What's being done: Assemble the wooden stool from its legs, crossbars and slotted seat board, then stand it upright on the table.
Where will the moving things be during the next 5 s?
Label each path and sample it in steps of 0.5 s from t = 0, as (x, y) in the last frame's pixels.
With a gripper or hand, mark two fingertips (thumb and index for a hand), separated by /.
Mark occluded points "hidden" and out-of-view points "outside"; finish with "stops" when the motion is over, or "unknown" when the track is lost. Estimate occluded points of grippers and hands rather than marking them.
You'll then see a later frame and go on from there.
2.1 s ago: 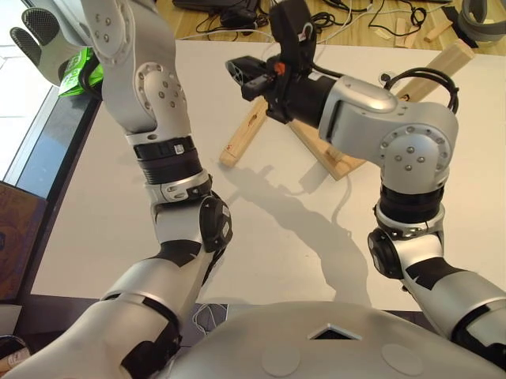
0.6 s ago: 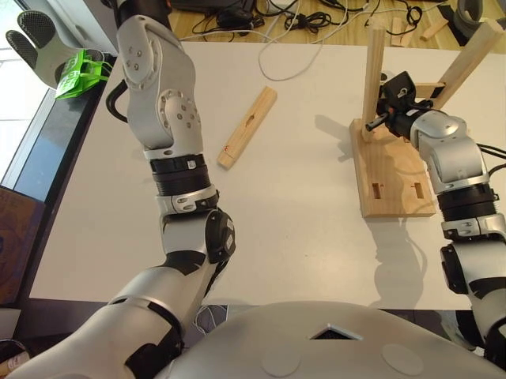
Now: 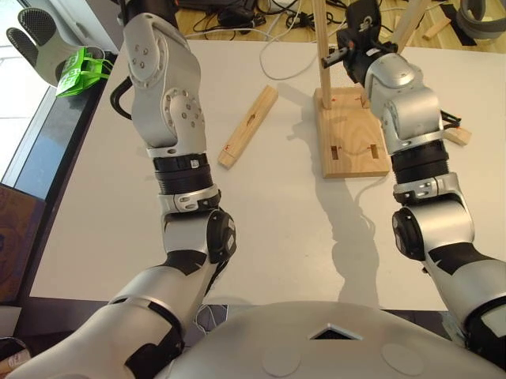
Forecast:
slotted wooden leg marked 4: (421, 117) (421, 117) (421, 117) (408, 106) (387, 100) (379, 101) stops
right gripper: (348, 46)/(359, 43) (445, 93)/(459, 85) (459, 111)/(467, 103) (435, 125)/(440, 118) (410, 107)/(415, 103) (431, 112)/(437, 105) (454, 125)/(462, 116) (447, 124)/(458, 116) (462, 111)/(474, 103) (480, 102)/(492, 95) (484, 104)/(496, 96)

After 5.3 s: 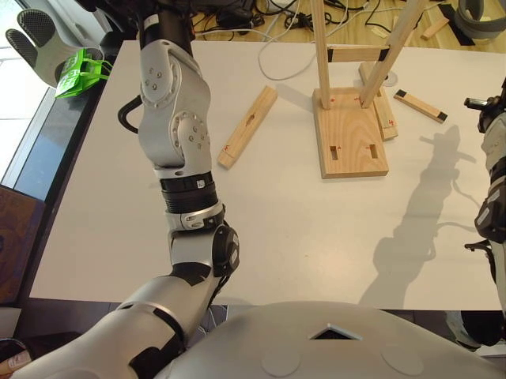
slotted wooden leg marked 4: (379, 101) (379, 101) (379, 101) (379, 101) (382, 108) (394, 131) (399, 141) stops
wooden crossbar with black ends: (421, 107) (421, 107) (421, 107) (421, 107) (421, 107) (421, 109) (425, 120) (428, 127) (428, 127) (427, 130) (425, 138)
plain flat wooden stick: (400, 32) (400, 32) (399, 32) (382, 32) (351, 53) (374, 77) (396, 74) (374, 40) (355, 21) stops
right gripper: (486, 104)/(498, 97) (484, 102)/(496, 95) (483, 101)/(495, 93) (484, 101)/(496, 94) (485, 102)/(496, 95) (485, 102)/(497, 95) (482, 109)/(494, 102) (463, 111)/(475, 105) (434, 120)/(444, 112) (417, 135)/(424, 125) (417, 146)/(421, 139)
human hand: outside outside (360, 23)/(369, 29) (368, 24)/(375, 30) (334, 40)/(342, 46) (356, 61)/(363, 69) (379, 54)/(388, 62) (354, 26)/(364, 27) outside outside outside

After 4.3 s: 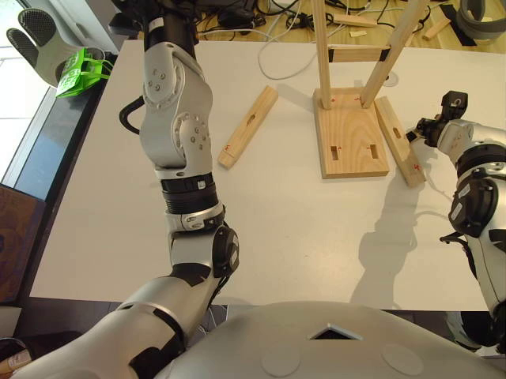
wooden crossbar with black ends: (428, 127) (426, 135) (424, 141) hidden hidden hidden hidden hidden hidden hidden hidden
right gripper: (417, 131)/(425, 120) (417, 142)/(422, 134) (424, 140)/(428, 133) (459, 88)/(467, 74) (474, 39)/(489, 24) (412, 7)/(443, 4) (370, 0)/(411, 0) (354, 0)/(399, 0) (351, 1)/(393, 0) (362, 34)/(401, 25) (373, 68)/(409, 51)

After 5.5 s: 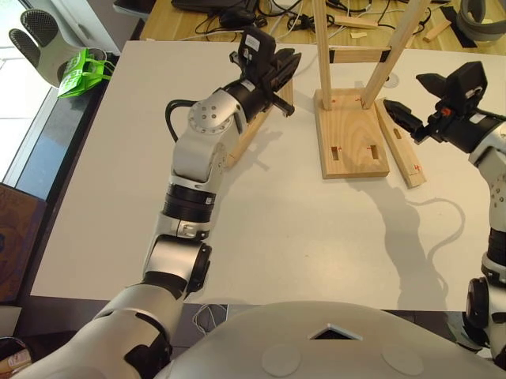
slotted wooden leg marked 3: (248, 127) (249, 128) (250, 128) (247, 128) (247, 127) (247, 127) (247, 127) (247, 127) (248, 128) (252, 130) (260, 126)
wooden crossbar with black ends: (285, 81) (274, 90) (264, 99) (252, 96) (247, 89) hidden hidden hidden hidden hidden hidden
left gripper: (293, 50)/(300, 54) (283, 62)/(289, 66) (272, 73)/(278, 78) (256, 68)/(263, 72) (244, 60)/(251, 62) (244, 70)/(253, 71) (244, 72)/(253, 73) (240, 73)/(248, 73) (241, 73)/(250, 74) (245, 69)/(254, 70) (259, 68)/(268, 69)
right gripper: (384, 101)/(417, 76) (384, 94)/(418, 69) (384, 87)/(419, 63) (382, 86)/(416, 62) (382, 84)/(417, 58) (379, 88)/(415, 62) (378, 91)/(412, 64) (377, 90)/(411, 63) (377, 87)/(411, 60) (377, 84)/(411, 58) (374, 81)/(409, 54)

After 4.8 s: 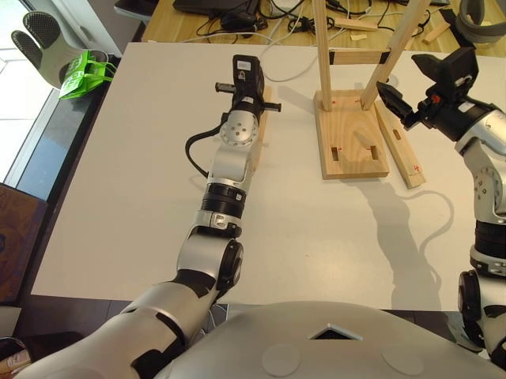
slotted wooden leg marked 3: (257, 129) (266, 121) (266, 118) (267, 117) (268, 113) (269, 108) (270, 104) (270, 104) (270, 104) (271, 105) (274, 108)
left gripper: (252, 67)/(261, 68) (270, 70)/(277, 72) (264, 51)/(287, 54) (260, 43)/(291, 47) (255, 27)/(293, 31) (260, 24)/(299, 28) (271, 15)/(310, 19) (255, 0)/(284, 8) (260, 24)/(281, 42) (274, 50)/(293, 71) (278, 62)/(294, 80)
right gripper: (376, 82)/(412, 55) (370, 78)/(405, 53) (369, 78)/(404, 53) (367, 79)/(401, 53) (363, 81)/(398, 54) (360, 82)/(394, 55) (357, 81)/(392, 54) (357, 80)/(392, 53) (356, 81)/(391, 54) (354, 82)/(388, 54) (351, 83)/(386, 55)

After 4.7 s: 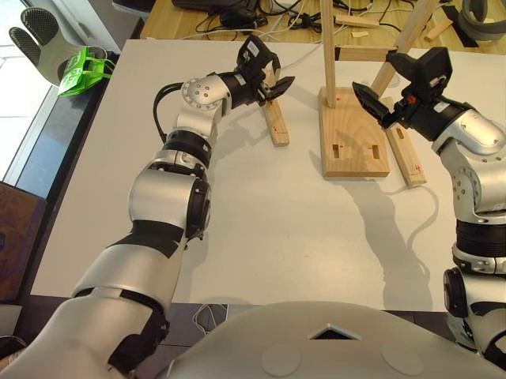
slotted wooden leg marked 3: (272, 106) (276, 110) (279, 114) (278, 116) (281, 118) (281, 119) (281, 118) (281, 118) (283, 122) (280, 120) (272, 112)
wooden crossbar with black ends: (274, 80) (278, 84) (282, 89) (279, 90) (282, 92) (284, 92) (285, 90) (284, 89) (285, 92) (281, 89) (271, 81)
left gripper: (276, 57)/(294, 77) (279, 65)/(293, 81) (282, 73)/(293, 84) (278, 74)/(289, 85) (282, 77)/(290, 87) (286, 76)/(293, 86) (287, 73)/(294, 83) (285, 72)/(292, 81) (280, 87)/(291, 99) (273, 61)/(291, 76) (266, 0)/(291, 17)
right gripper: (353, 82)/(387, 54) (350, 84)/(385, 56) (348, 85)/(382, 57) (349, 84)/(383, 54) (350, 82)/(384, 54) (347, 81)/(382, 54) (346, 84)/(381, 56) (345, 85)/(379, 57) (344, 88)/(378, 60) (343, 74)/(377, 49) (342, 50)/(376, 27)

